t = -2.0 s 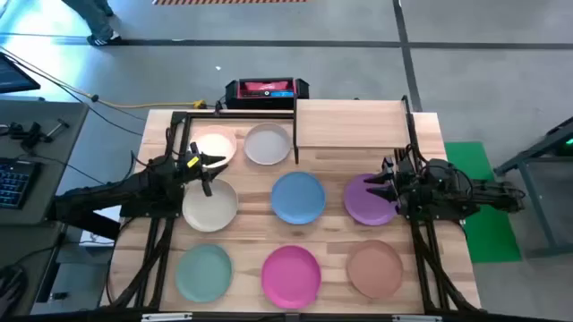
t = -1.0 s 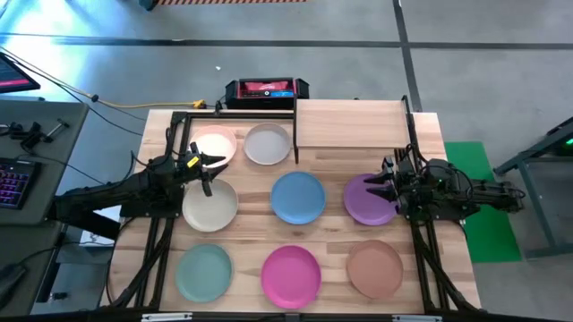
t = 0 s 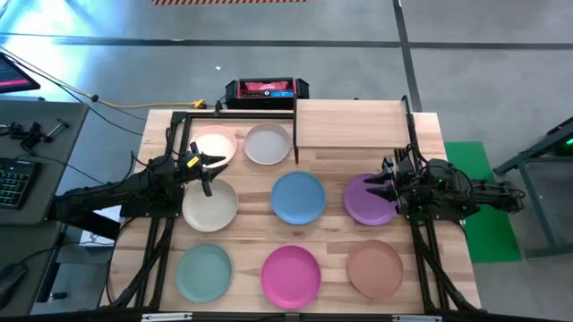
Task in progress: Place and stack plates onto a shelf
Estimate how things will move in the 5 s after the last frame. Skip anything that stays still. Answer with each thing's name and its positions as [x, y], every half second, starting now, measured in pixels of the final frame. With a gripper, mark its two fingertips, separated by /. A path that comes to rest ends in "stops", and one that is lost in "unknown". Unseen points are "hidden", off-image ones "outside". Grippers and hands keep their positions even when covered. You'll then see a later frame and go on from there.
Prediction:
robot's left gripper: [226, 159]/[228, 165] [226, 159]/[228, 165] [225, 156]/[227, 161] [222, 149]/[224, 153] [215, 142]/[216, 145] [213, 138]/[213, 143] [202, 120]/[202, 126] [218, 127]/[219, 133] [223, 135]/[225, 141] [224, 144]/[225, 150] [224, 150]/[225, 157]
robot's right gripper: [366, 190]/[364, 182] [366, 190]/[364, 182] [364, 181]/[363, 174] [365, 172]/[365, 166] [368, 165]/[367, 161] [376, 161]/[373, 157] [391, 156]/[388, 151] [388, 158]/[389, 152] [367, 181]/[371, 177] [355, 202]/[361, 198] [348, 214]/[354, 211]

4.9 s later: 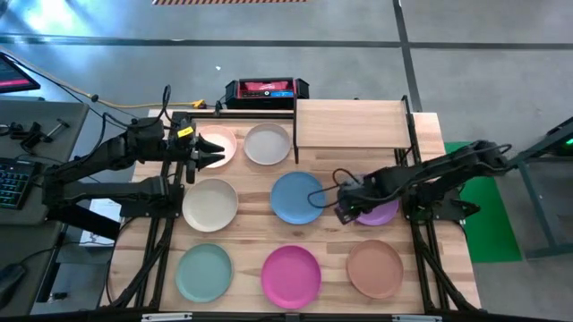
purple plate: [371, 199] [371, 199] [371, 199] [371, 199] [371, 200] [372, 202] [365, 203] [360, 203] [355, 195] [350, 178] [352, 156]
robot's right gripper: [349, 213]/[355, 209] [348, 216]/[354, 212] [347, 216]/[353, 212] [347, 216]/[354, 212] [350, 215]/[352, 214] [352, 218]/[352, 218] [345, 216]/[345, 216] [344, 210]/[344, 210] [344, 204]/[344, 204] [336, 190]/[336, 190] [336, 168]/[336, 168]

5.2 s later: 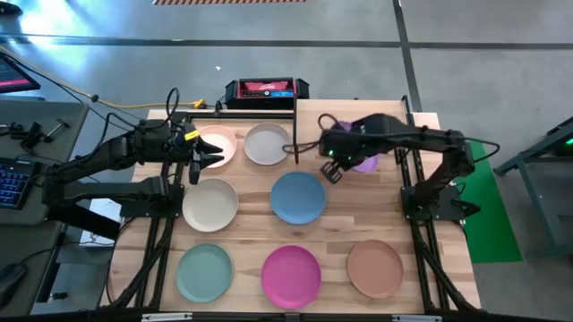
purple plate: [355, 146] [363, 120] [369, 120] [376, 121] [382, 121] stops
robot's left gripper: [223, 150]/[224, 156] [228, 148]/[229, 154] [230, 147]/[232, 153] [232, 148]/[234, 154] [232, 148]/[234, 154] [232, 148]/[234, 154] [232, 148]/[234, 154] [232, 148]/[234, 154] [240, 144]/[243, 149] [261, 152]/[263, 157] [269, 166]/[272, 170]
robot's right gripper: [341, 159]/[341, 159] [350, 134]/[350, 134] [364, 138]/[364, 138] [365, 137]/[365, 137] [366, 136]/[366, 136] [367, 138]/[367, 138] [365, 139]/[366, 138] [363, 136]/[366, 133] [351, 133]/[354, 131] [342, 141]/[345, 139] [339, 157]/[343, 155]

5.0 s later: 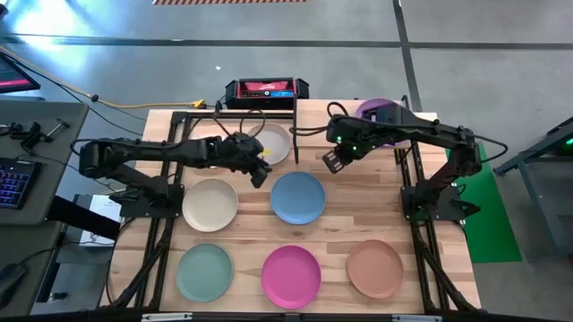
blue plate: [298, 198] [298, 198] [298, 198] [297, 194] [294, 201] [288, 211] [288, 207] [282, 199] [275, 196] [274, 193] [273, 190]
robot's left gripper: [269, 166]/[272, 170] [269, 174]/[272, 178] [270, 184]/[273, 188] [273, 189]/[276, 193] [275, 190]/[276, 191] [275, 191]/[275, 191] [277, 185]/[277, 185] [268, 175]/[268, 175] [263, 166]/[263, 166] [259, 161]/[259, 161] [259, 161]/[259, 161]
robot's right gripper: [339, 157]/[343, 155] [337, 161]/[341, 159] [337, 160]/[340, 158] [337, 160]/[340, 158] [337, 159]/[340, 157] [337, 159]/[340, 157] [337, 159]/[340, 157] [332, 158]/[337, 154] [314, 150]/[319, 145] [303, 157]/[308, 153] [296, 169]/[301, 165]

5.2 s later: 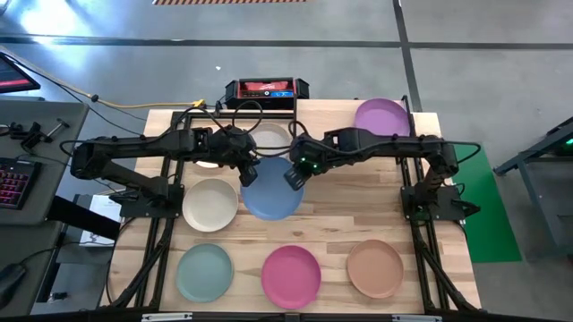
blue plate: [272, 189] [273, 189] [274, 190] [281, 192] [296, 179] [317, 151] [347, 114] [362, 109] [374, 122] [387, 116] [386, 114]
robot's left gripper: [259, 161]/[259, 161] [260, 160]/[260, 160] [260, 161]/[260, 162] [261, 162]/[263, 166] [263, 152]/[265, 156] [261, 149]/[262, 154] [260, 146]/[262, 150] [257, 138]/[260, 142] stops
robot's right gripper: [296, 171]/[301, 166] [294, 176]/[299, 172] [297, 175]/[298, 175] [304, 177]/[304, 177] [322, 164]/[322, 164] [343, 135]/[343, 135] [375, 103]/[375, 103] [388, 100]/[388, 100] [402, 122]/[402, 122] [412, 124]/[412, 124] [407, 125]/[407, 125]

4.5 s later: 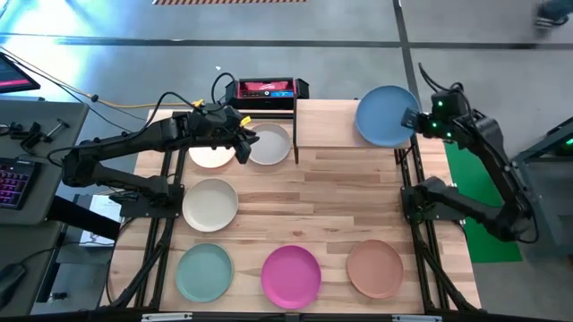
blue plate: [387, 116] [386, 114] [385, 113] [382, 115] [381, 116] [378, 118] [379, 116] [376, 119] stops
robot's left gripper: [256, 134]/[259, 137] [256, 134]/[259, 137] [256, 134]/[259, 137] [256, 134]/[259, 137] [256, 134]/[259, 137] [256, 133]/[258, 137] [256, 134]/[259, 137] [256, 134]/[259, 137] [256, 134]/[259, 137] [255, 135]/[258, 139] [240, 163]/[242, 167]
robot's right gripper: [412, 124]/[412, 124] [407, 125]/[407, 125] [409, 124]/[409, 124] [405, 125]/[405, 125] [405, 125]/[405, 125] [403, 126]/[403, 126] [403, 124]/[403, 124] [400, 125]/[401, 125] [401, 125]/[404, 126] [392, 125]/[394, 126] [375, 141]/[377, 143]

